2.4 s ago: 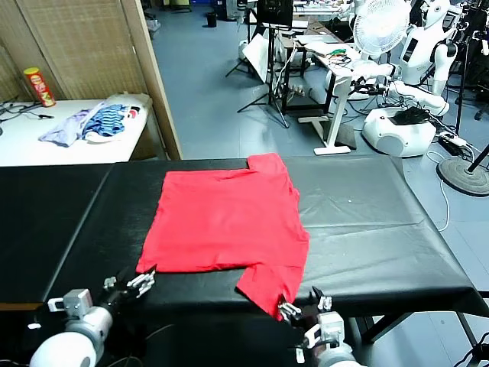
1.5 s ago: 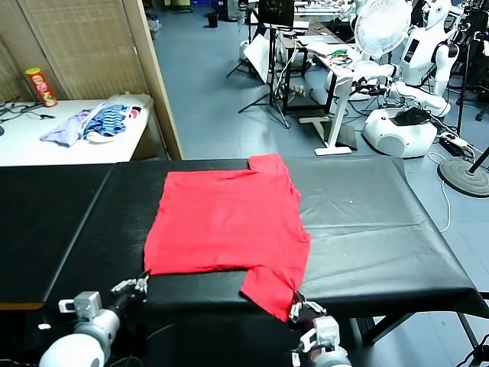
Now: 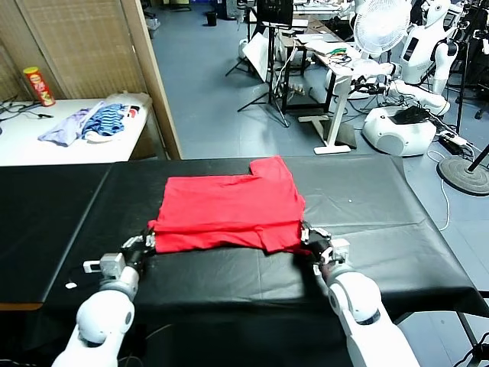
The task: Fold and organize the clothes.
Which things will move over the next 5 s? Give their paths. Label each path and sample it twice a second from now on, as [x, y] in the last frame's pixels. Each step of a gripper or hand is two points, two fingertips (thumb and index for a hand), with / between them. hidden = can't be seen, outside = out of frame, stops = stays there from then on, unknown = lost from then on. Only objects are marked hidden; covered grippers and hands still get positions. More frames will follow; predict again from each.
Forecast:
red T-shirt with bear print: [231, 209] [231, 209] [231, 209] [230, 218] [231, 238] [231, 238] [231, 238] [231, 238] [231, 238] [231, 235] [230, 243]
human hand: outside outside outside outside outside outside outside [465, 160]/[470, 155] [464, 158]/[469, 153] [480, 154]/[484, 151] outside
robot's left gripper: [144, 230]/[162, 229] [139, 245]/[166, 242] [152, 249]/[155, 249] [148, 259]/[150, 259] [134, 285]/[155, 286] [124, 239]/[156, 237] [155, 200]/[179, 198] [157, 203]/[178, 201] [171, 198]/[173, 198] [164, 192]/[166, 192] [153, 206]/[155, 206]
robot's right gripper: [313, 225]/[291, 229] [309, 247]/[292, 251] [305, 248]/[303, 249] [314, 271]/[312, 272] [328, 281]/[304, 286] [333, 200]/[304, 204] [311, 180]/[287, 183] [296, 182]/[274, 185] [284, 182]/[282, 182] [292, 177]/[290, 177] [300, 209]/[298, 209]

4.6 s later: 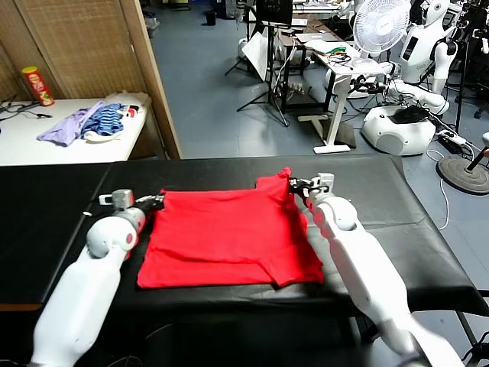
red T-shirt with bear print: [231, 235] [230, 245] [230, 256] [229, 257] [229, 258] [223, 254] [220, 252] stops
robot's left gripper: [162, 192]/[164, 192] [152, 211]/[154, 211] [145, 245]/[149, 246] [129, 243]/[159, 244] [144, 240]/[162, 237] [146, 237]/[149, 236] [142, 233]/[144, 232] [144, 234]/[146, 234] [143, 235]/[145, 235] [136, 232]/[149, 231] [129, 244]/[157, 241]
robot's right gripper: [294, 181]/[292, 181] [302, 215]/[300, 215] [303, 236]/[299, 237] [324, 218]/[296, 222] [303, 216]/[279, 219] [296, 215]/[294, 215] [300, 214]/[289, 215] [291, 218]/[271, 219] [289, 216]/[286, 216] [300, 213]/[280, 215] [310, 215]/[281, 218]

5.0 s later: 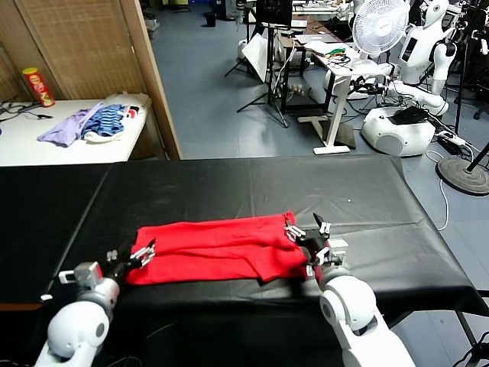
red T-shirt with bear print: [219, 250] [217, 250] [215, 249] [211, 249] [207, 248] [203, 248] [204, 248] [205, 248] [206, 248] [202, 247] [194, 245]
robot's left gripper: [129, 244]/[157, 241] [142, 256]/[156, 254] [127, 248]/[131, 248] [120, 236]/[123, 237] [204, 233]/[206, 233] [220, 234]/[227, 234] [207, 227]/[233, 223] [164, 236]/[192, 232] [160, 246]/[181, 236] [168, 246]/[177, 238] [164, 240]/[167, 239]
robot's right gripper: [310, 215]/[281, 218] [309, 217]/[280, 220] [314, 218]/[284, 221] [318, 222]/[288, 224] [326, 223]/[296, 225] [317, 222]/[287, 225] [276, 217]/[249, 225] [259, 225]/[235, 239] [265, 215]/[237, 224] [268, 213]/[239, 220] [292, 220]/[262, 226]

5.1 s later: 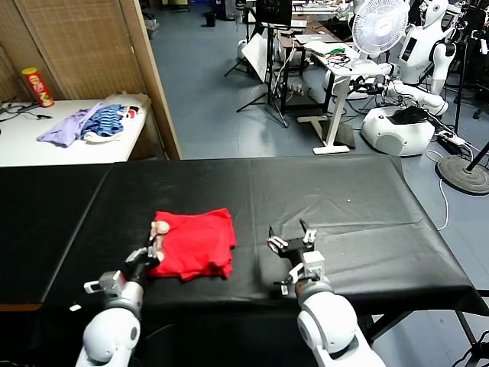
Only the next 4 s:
red T-shirt with bear print: [192, 245] [128, 236] [129, 231] [167, 244] [172, 246] [188, 240] [199, 236] stops
robot's left gripper: [157, 238]/[160, 238] [92, 218]/[95, 219] [145, 217]/[148, 217] [214, 229]/[239, 236] [189, 221]/[220, 226] [164, 226]/[196, 229] [150, 235]/[182, 236] [135, 258]/[168, 259] [121, 301]/[156, 301]
robot's right gripper: [297, 222]/[267, 227] [303, 222]/[273, 227] [304, 227]/[273, 232] [274, 235]/[246, 241] [229, 242]/[206, 246] [224, 228]/[222, 229] [256, 210]/[241, 223] [315, 243]/[284, 253] [351, 285]/[315, 286]

